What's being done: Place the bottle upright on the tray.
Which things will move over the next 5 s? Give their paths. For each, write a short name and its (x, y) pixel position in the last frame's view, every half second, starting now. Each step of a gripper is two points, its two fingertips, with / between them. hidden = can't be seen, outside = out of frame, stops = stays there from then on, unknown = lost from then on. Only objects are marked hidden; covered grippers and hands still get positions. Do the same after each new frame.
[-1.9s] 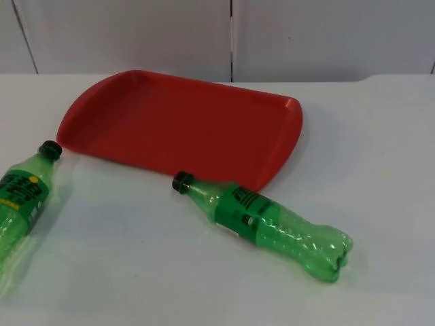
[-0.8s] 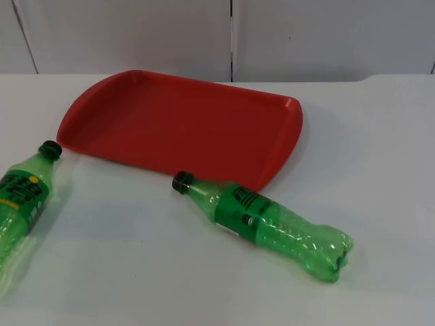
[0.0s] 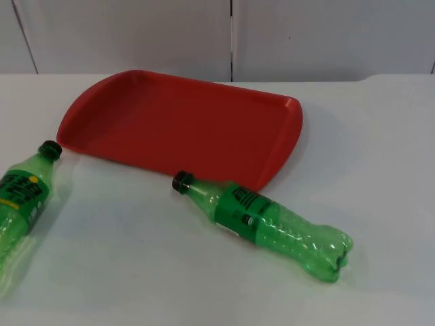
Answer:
green plastic bottle: (16, 207) (16, 207) (16, 207) (16, 207) (16, 207) (16, 207) (16, 207) (14, 207) (12, 205) (12, 113) (7, 22)
robot's left gripper: outside outside outside/(23, 148) outside/(38, 178) outside/(43, 192) outside/(42, 201) (7, 200)/(59, 209) (5, 202)/(54, 213) (14, 207)/(41, 213) (11, 113)/(42, 114) outside

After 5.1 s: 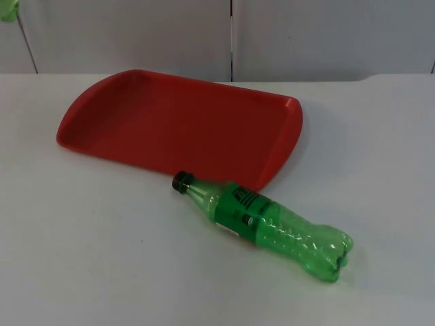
green plastic bottle: (5, 5) hidden hidden hidden (46, 1) (42, 4) (84, 4) (118, 2) (127, 8) (131, 41) (133, 55)
robot's left gripper: outside outside outside outside outside outside outside outside outside (128, 10)/(152, 15) (132, 29)/(155, 34)

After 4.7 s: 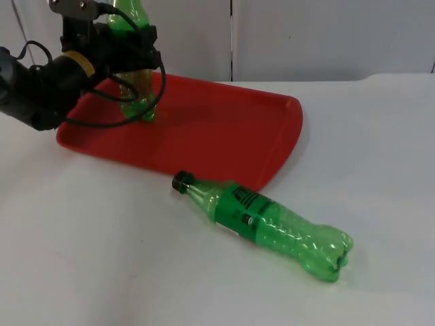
robot's left gripper: (131, 26)/(154, 31) (134, 30)/(157, 35) (134, 29)/(166, 38) (129, 29)/(171, 42) (113, 48)/(156, 60) (91, 57)/(137, 69) (74, 25)/(126, 34) outside outside outside outside

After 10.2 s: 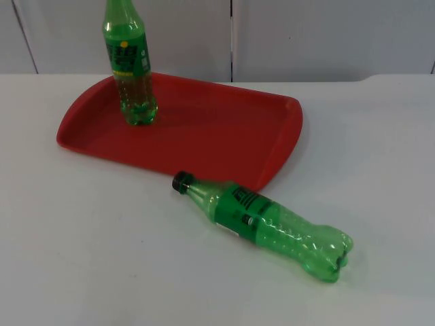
robot's right gripper: outside outside outside outside outside (434, 62)/outside (283, 105)/(328, 77) (216, 187)/(252, 149) (205, 214)/(242, 176) (201, 233)/(235, 197) (213, 231)/(235, 207)

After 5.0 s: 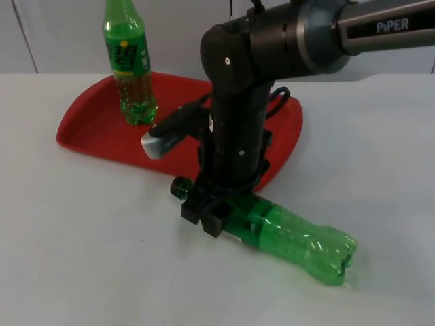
green plastic bottle: (269, 228) (235, 162) (229, 109) (258, 53) (226, 3) (239, 29) (236, 52) (235, 66) (229, 63) stops
robot's right gripper: (213, 231)/(235, 207) (194, 150)/(219, 127) (197, 97)/(225, 76) (234, 24)/(264, 8) outside outside (223, 38)/(252, 30) (222, 47)/(251, 39) (220, 57)/(255, 48) (220, 60)/(256, 50) (219, 74)/(265, 61)

